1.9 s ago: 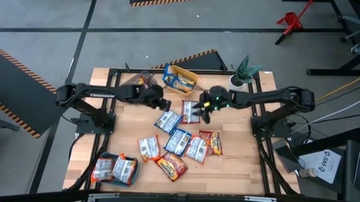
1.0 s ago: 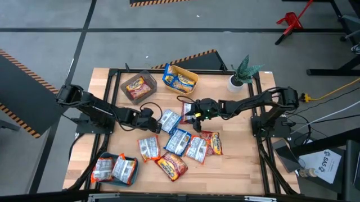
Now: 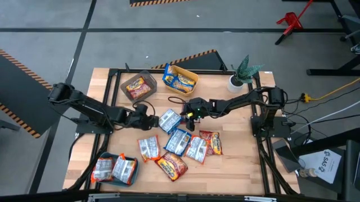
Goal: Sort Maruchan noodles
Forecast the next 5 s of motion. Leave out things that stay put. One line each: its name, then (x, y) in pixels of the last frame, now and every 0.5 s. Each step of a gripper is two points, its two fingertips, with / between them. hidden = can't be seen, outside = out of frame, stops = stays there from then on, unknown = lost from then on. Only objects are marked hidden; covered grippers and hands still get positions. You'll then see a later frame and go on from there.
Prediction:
robot's left gripper: (154, 119)/(158, 119) (157, 122)/(161, 123) (156, 125)/(160, 126) (155, 125)/(160, 126) (156, 126)/(160, 127) (158, 127)/(163, 127) (161, 121)/(165, 121) (163, 125)/(167, 125) (162, 129)/(166, 129) stops
robot's right gripper: (179, 121)/(180, 115) (179, 121)/(180, 115) (179, 119)/(180, 113) (178, 118)/(179, 110) (177, 116)/(180, 108) (178, 119)/(180, 112) (178, 119)/(180, 112) (178, 119)/(180, 112) (176, 120)/(178, 113) (175, 121)/(177, 113) (173, 121)/(175, 115)

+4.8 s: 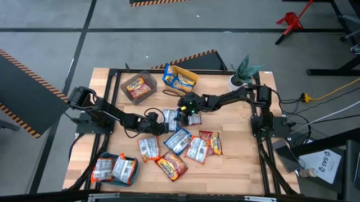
robot's left gripper: (162, 129)/(166, 129) (163, 129)/(167, 129) (166, 131)/(170, 130) (163, 125)/(166, 125) (160, 120)/(164, 120) (157, 116)/(163, 117) (160, 110)/(165, 113) (163, 107)/(166, 110) (167, 109)/(169, 112) (168, 112)/(169, 115) (169, 109)/(170, 112)
robot's right gripper: (174, 121)/(176, 114) (175, 120)/(176, 118) (175, 115)/(175, 115) (176, 112)/(176, 112) (175, 109)/(175, 109) (178, 107)/(178, 107) (177, 108)/(177, 108) (176, 107)/(176, 107) stops

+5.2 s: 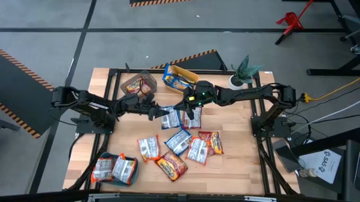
blue noodle packet: (170, 117) (171, 112) (174, 91) (184, 83) stops
robot's left gripper: (169, 111)/(169, 113) (169, 105)/(170, 105) (164, 86)/(164, 85) (180, 80)/(181, 78) (178, 82)/(179, 80) (179, 81)/(180, 79) (180, 82)/(182, 78) (184, 81)/(186, 77) (183, 82)/(187, 79) (177, 79)/(182, 77) (171, 114)/(175, 117)
robot's right gripper: (174, 108)/(174, 108) (175, 106)/(175, 102) (188, 79)/(191, 74) (189, 80)/(192, 75) (189, 82)/(192, 76) (189, 82)/(192, 76) (191, 85)/(193, 79) (193, 86)/(196, 80) (193, 86)/(196, 80) (194, 85)/(198, 79) (196, 90)/(200, 84)

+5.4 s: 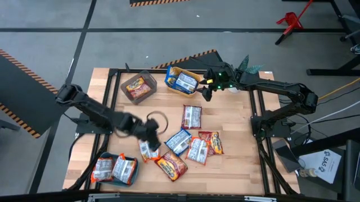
blue noodle packet: (179, 143) (179, 142) (183, 140) (187, 138) (187, 138) (187, 138) (186, 139) (184, 139) (182, 136) (181, 132) (179, 130)
orange noodle packet: (149, 148) (151, 147) (162, 136) (168, 125) (168, 126) (168, 125) (169, 124) (170, 122) (170, 120) (170, 118) (171, 116)
robot's left gripper: (154, 138)/(159, 144) (143, 145)/(148, 152) (158, 132)/(164, 137) (165, 119)/(171, 123) (162, 118)/(167, 123) (162, 120)/(167, 124) (164, 121)/(170, 125) (165, 121)/(171, 125) (166, 121)/(171, 124) (163, 110)/(167, 114) (156, 113)/(159, 120)
robot's right gripper: (196, 90)/(199, 84) (195, 93)/(197, 87) (191, 96)/(193, 90) (183, 116)/(183, 108) (181, 126)/(178, 118) (180, 127)/(176, 120) (179, 131)/(174, 124) (177, 127)/(174, 122) (176, 124)/(176, 123) (175, 119)/(175, 119) (176, 118)/(176, 118)

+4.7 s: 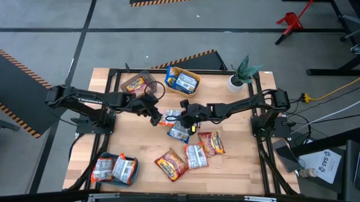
blue noodle packet: (180, 131) (179, 129) (178, 126) (177, 124) (175, 121) (175, 121) (177, 122) (179, 124) (178, 121) (177, 119) (176, 118)
orange noodle packet: (170, 117) (171, 116) (174, 112) (174, 109) (174, 107) (173, 106) (173, 108) (172, 109) (173, 108) stops
robot's left gripper: (158, 110)/(162, 116) (154, 114)/(158, 120) (159, 125)/(165, 124) (158, 115)/(162, 112) (161, 111)/(164, 107) (162, 107)/(164, 102) (164, 110)/(166, 105) (168, 114)/(170, 108) (169, 113)/(170, 108) (169, 109)/(170, 107) (169, 108)/(169, 106)
robot's right gripper: (175, 119)/(175, 119) (176, 116)/(176, 116) (176, 113)/(176, 113) (177, 111)/(177, 111) (176, 110)/(176, 110) (176, 110)/(176, 110) (175, 110)/(175, 110) (175, 110)/(175, 110) (173, 110)/(173, 110) (174, 113)/(174, 111) (184, 121)/(182, 114)

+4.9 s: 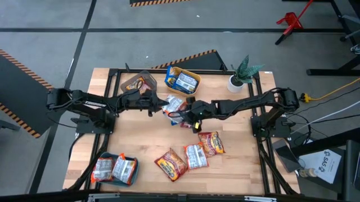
blue noodle packet: (177, 117) (175, 123) (175, 127) (175, 130) stops
orange noodle packet: (174, 105) (173, 110) (158, 132) (139, 158) (128, 168) (120, 171) stops
robot's left gripper: (169, 106)/(169, 104) (167, 110)/(168, 109) (157, 120)/(158, 119) (139, 151)/(139, 151) (123, 168)/(123, 169) (118, 168)/(118, 170) (118, 166)/(118, 168) (117, 167)/(115, 170) (109, 166)/(109, 169) (112, 161)/(112, 164) (123, 157)/(123, 159)
robot's right gripper: (182, 120)/(181, 113) (187, 124)/(185, 117) (188, 126)/(186, 118) (188, 125)/(186, 117) (185, 124)/(184, 116) stops

